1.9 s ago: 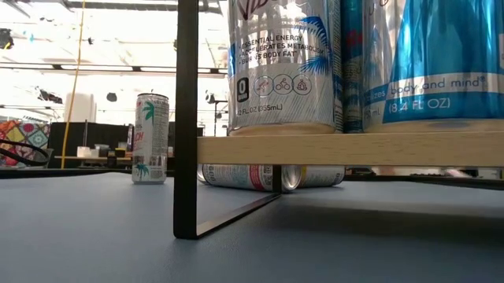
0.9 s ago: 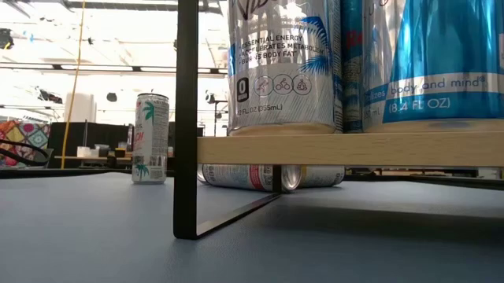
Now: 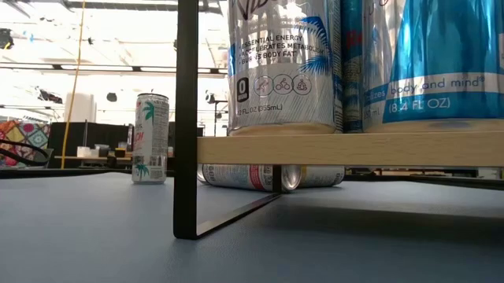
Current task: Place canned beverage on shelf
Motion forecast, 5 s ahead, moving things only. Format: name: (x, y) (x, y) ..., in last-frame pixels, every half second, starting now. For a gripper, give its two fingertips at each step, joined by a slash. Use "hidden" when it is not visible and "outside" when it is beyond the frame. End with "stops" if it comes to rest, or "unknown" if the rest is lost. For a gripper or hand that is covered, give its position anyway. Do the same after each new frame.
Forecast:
robot's left gripper: outside outside outside outside outside outside outside outside (183, 41)/(184, 26) (180, 54)/(178, 42) (185, 48)/(183, 29)
robot's right gripper: outside outside outside outside outside outside outside/(368, 7) (333, 32)/(323, 48) (294, 46)/(295, 56) (294, 86)/(291, 94) (309, 127)/(298, 130)

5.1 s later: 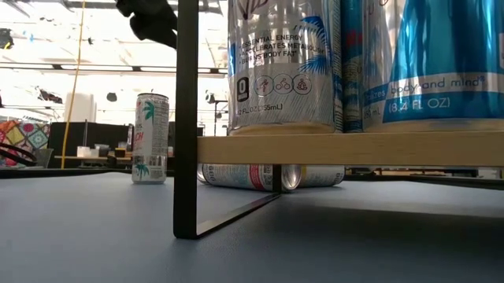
silver beverage can with yellow label: (312, 170) (312, 170) hidden hidden hidden hidden hidden hidden (346, 147) (350, 149) (370, 166)
robot's left gripper: (186, 47)/(185, 28) (188, 53)/(191, 35) (188, 54)/(191, 38) (187, 54)/(191, 38) (192, 40)/(193, 16) (198, 14)/outside (196, 11)/outside (192, 4)/outside outside outside (186, 1)/outside
robot's right gripper: (315, 138)/(301, 139) (332, 192)/(315, 189) (332, 165)/(321, 162) (329, 98)/(318, 85) (340, 48)/(329, 30) (358, 56)/(341, 43) (359, 100)/(340, 96) (359, 126)/(339, 124) (368, 135)/(343, 133) (373, 139)/(341, 133) (343, 123)/(320, 109)

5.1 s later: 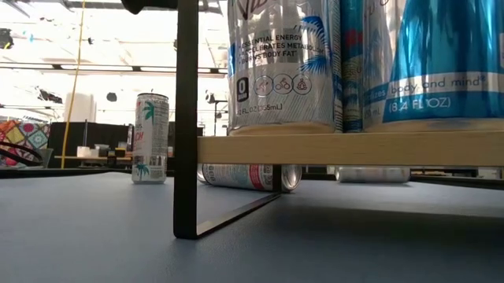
robot's left gripper: (185, 3)/outside (183, 6)/outside (184, 7)/outside (186, 11)/outside outside (254, 19)/outside outside outside outside outside outside
robot's right gripper: (344, 122)/(324, 109) (360, 92)/(361, 93) (366, 113)/(367, 114) (367, 133)/(368, 132) (344, 72)/(348, 81) (365, 27)/(383, 24) (361, 110)/(373, 106) (346, 127)/(346, 127) (366, 98)/(366, 98) (338, 119)/(338, 119) (329, 118)/(329, 118)

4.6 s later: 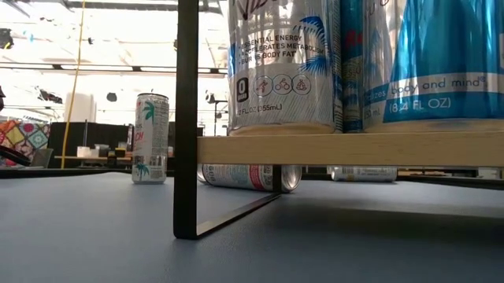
robot's left gripper: outside outside (270, 35)/(274, 21) (272, 52)/(277, 23) (265, 30)/(269, 1) (256, 21)/outside (244, 19)/outside (243, 18)/outside (243, 17)/outside (244, 19)/outside (241, 22)/outside
robot's right gripper: (333, 123)/(333, 123) (360, 107)/(360, 107) (397, 37)/(397, 37) (412, 67)/(412, 67) (380, 103)/(380, 103) (366, 121)/(368, 122) (335, 120)/(341, 118) (345, 131)/(365, 128) (336, 98)/(354, 99) (337, 117)/(350, 117) (365, 126)/(365, 126)

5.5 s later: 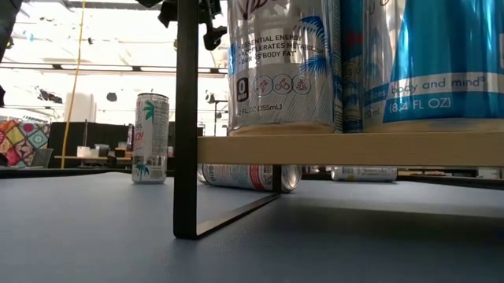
robot's left gripper: (241, 23)/outside (240, 25)/outside (241, 26)/outside (239, 33)/(238, 4) (239, 35)/(238, 6) (239, 35)/(238, 7) (238, 37)/(238, 9) stops
robot's right gripper: (324, 105)/(324, 105) (350, 128)/(350, 128) (384, 150)/(384, 150) (392, 156)/(392, 156) (358, 180)/(358, 180) (389, 151)/(389, 151) (367, 163)/(372, 164) (356, 159)/(378, 167) (354, 172)/(372, 181) (356, 179)/(372, 185) (352, 174)/(364, 176)

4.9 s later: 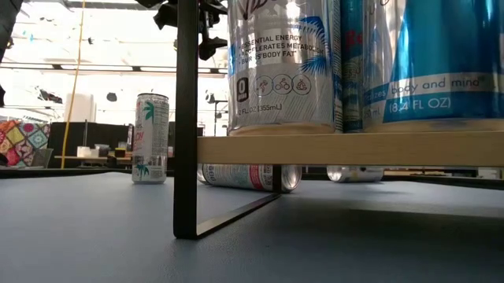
silver beverage can with yellow label: (355, 168) (375, 168) (384, 168) (386, 168) (378, 163) hidden hidden hidden hidden hidden hidden
robot's left gripper: (236, 40)/(237, 12) (236, 40)/(237, 12) (237, 41)/(238, 13) (237, 41)/(238, 13) (237, 41)/(238, 13) (242, 22)/outside outside outside outside outside outside
robot's right gripper: (351, 178)/(364, 181) (366, 156)/(375, 156) (381, 153)/(408, 152) (376, 190)/(408, 187) (375, 183)/(396, 180) (352, 107)/(370, 103) (325, 44)/(340, 41) (310, 17)/(325, 19) outside/(316, 3) outside/(310, 2) outside/(308, 0)

